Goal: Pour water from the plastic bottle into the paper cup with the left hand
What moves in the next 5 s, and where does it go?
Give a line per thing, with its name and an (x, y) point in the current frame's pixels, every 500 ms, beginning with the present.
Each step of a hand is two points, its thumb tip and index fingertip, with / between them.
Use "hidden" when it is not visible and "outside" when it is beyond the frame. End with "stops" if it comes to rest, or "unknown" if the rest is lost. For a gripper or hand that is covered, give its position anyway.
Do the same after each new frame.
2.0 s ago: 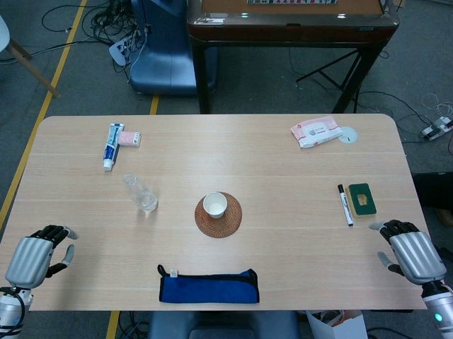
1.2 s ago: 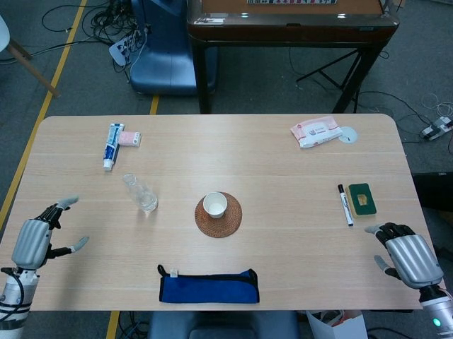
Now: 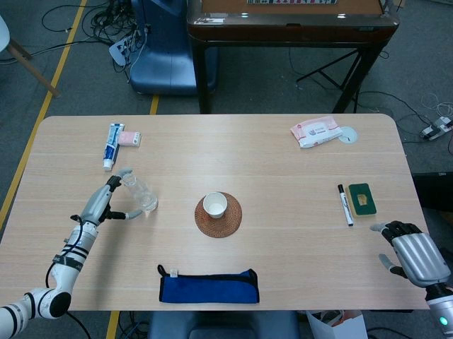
clear plastic bottle: (142, 194) (142, 194) (146, 194) (146, 194) (147, 193) (147, 194) (146, 196) (148, 197) (147, 195) (144, 195) (149, 198)
left robot hand: (142, 210)/(132, 169) (149, 208)/(138, 169) (155, 207)/(145, 172) (155, 203)/(144, 176) (156, 202)/(146, 182) (158, 202)/(147, 183) (156, 206)/(148, 186) (152, 207)/(147, 189) (146, 207)/(143, 189) (141, 205)/(134, 188) (142, 206)/(131, 191)

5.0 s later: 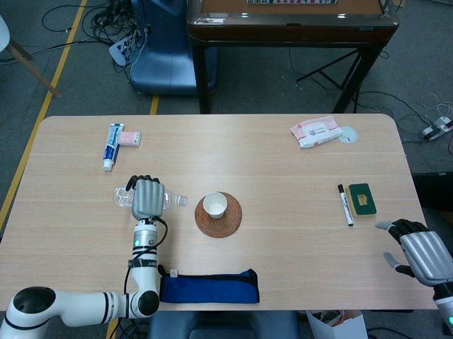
clear plastic bottle: (149, 198) (154, 198) (158, 197) (163, 196) (161, 192) (161, 191) (164, 194) (169, 198) (166, 195) (154, 189) (144, 188)
left robot hand: (142, 206)/(131, 191) (147, 205)/(134, 192) (151, 204)/(138, 191) (156, 203)/(144, 191) (156, 200)/(144, 187) (156, 200)/(144, 187) (158, 202)/(145, 190) (163, 205)/(151, 194) (161, 203)/(147, 191) (155, 200)/(143, 183) (154, 196)/(142, 178)

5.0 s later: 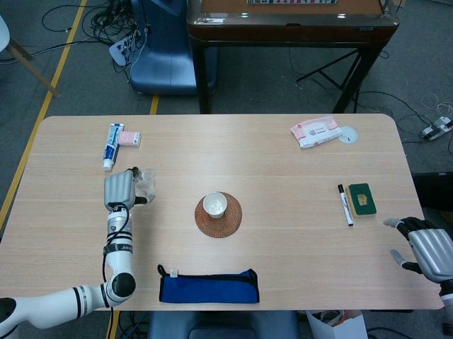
clear plastic bottle: (144, 188) (138, 189) (132, 189) (130, 191) stops
left robot hand: (154, 196)/(142, 178) (150, 195)/(136, 177) (145, 194)/(129, 179) (143, 194)/(126, 182) (142, 197)/(126, 184) (140, 198)/(124, 181) (138, 199)/(120, 178) (135, 201)/(113, 169) (116, 213)/(99, 175) (90, 232)/(78, 193) (76, 263)/(73, 230)

